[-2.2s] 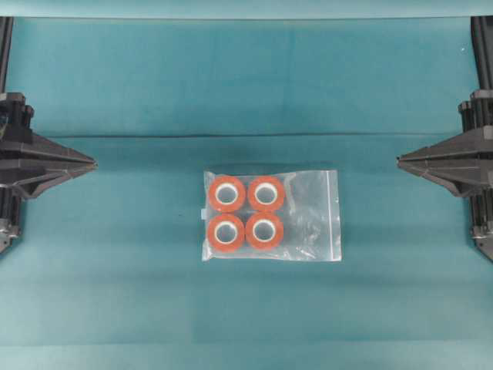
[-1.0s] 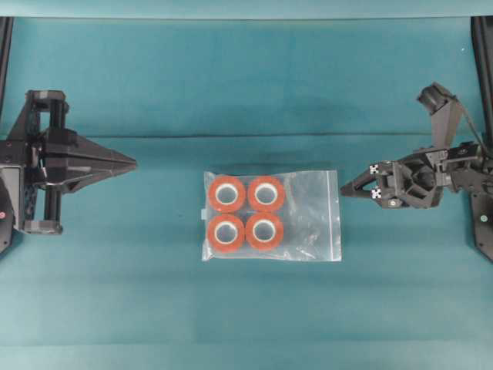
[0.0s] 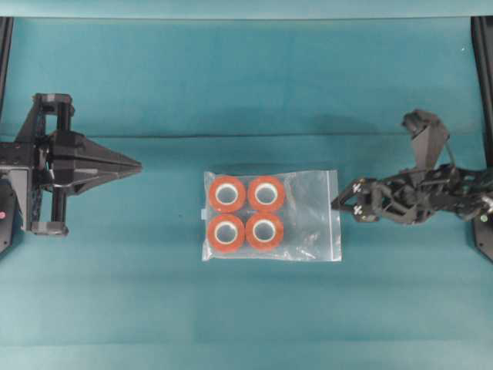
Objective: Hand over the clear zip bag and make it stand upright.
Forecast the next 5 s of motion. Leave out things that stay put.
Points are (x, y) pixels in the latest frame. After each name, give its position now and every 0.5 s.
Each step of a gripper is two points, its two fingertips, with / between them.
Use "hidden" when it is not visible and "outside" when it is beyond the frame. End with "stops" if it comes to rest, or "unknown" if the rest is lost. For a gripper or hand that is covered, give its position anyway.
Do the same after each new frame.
clear zip bag with four orange tape rolls: (272, 216) (271, 216) (269, 216) (267, 216) (261, 215) (256, 214) (254, 210) (255, 204) (258, 202) (262, 200) (268, 202)
robot's left gripper: (141, 165)/(141, 165) (141, 166)/(141, 166) (142, 168)/(142, 168) (141, 169)/(141, 169) (141, 176)/(141, 176) (142, 165)/(142, 165) (144, 154)/(144, 154) (151, 168)/(151, 168) (151, 167)/(151, 167) (153, 163)/(153, 163) (155, 170)/(155, 170)
robot's right gripper: (329, 203)/(359, 206) (305, 211)/(337, 213) (292, 209)/(323, 213) (312, 218)/(318, 218) (311, 218)/(314, 218) (294, 209)/(296, 209) (275, 193)/(277, 191) (268, 185)/(270, 183) (260, 187)/(262, 184) (258, 189)/(260, 186) (264, 186)/(265, 183)

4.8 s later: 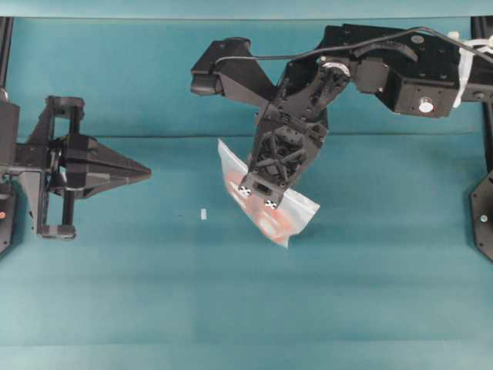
clear zip bag with four orange tape rolls: (263, 198) (275, 207) (270, 193) (267, 193) (265, 193) (264, 193) (263, 193) (260, 198) stops
robot's left gripper: (153, 170)/(153, 170) (163, 159)/(163, 159) (167, 149)/(166, 169) (160, 136)/(159, 193) (149, 134)/(148, 191) (153, 136)/(152, 192) (153, 137)/(152, 193) (152, 139)/(152, 194) (167, 163)/(166, 215) (191, 175)/(192, 222) (238, 177)/(243, 222)
robot's right gripper: (258, 185)/(259, 181) (272, 189)/(273, 186) (268, 183)/(269, 179) (269, 177)/(269, 174) (266, 173)/(266, 169) (264, 174)/(263, 170) (268, 178)/(267, 174) (260, 187)/(259, 183) stops

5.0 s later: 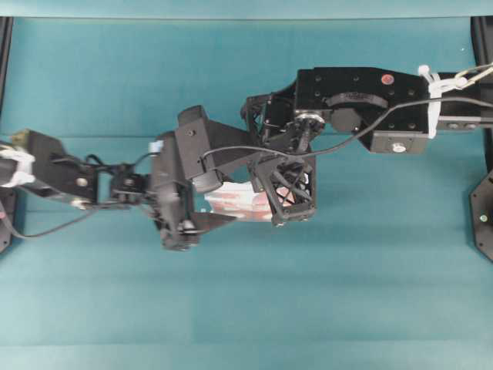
robot's left gripper: (238, 177)/(243, 222) (248, 182)/(253, 223) (251, 197)/(252, 209) (252, 201)/(253, 214) (252, 203)/(253, 215) (250, 204)/(251, 216) stops
robot's right gripper: (259, 186)/(258, 183) (259, 186)/(258, 183) (259, 186)/(258, 182) (260, 186)/(259, 183) (264, 204)/(262, 168) (260, 208)/(260, 152) (278, 204)/(280, 147) (305, 200)/(308, 143) (328, 192)/(331, 135) (338, 190)/(342, 132) (340, 190)/(343, 132)

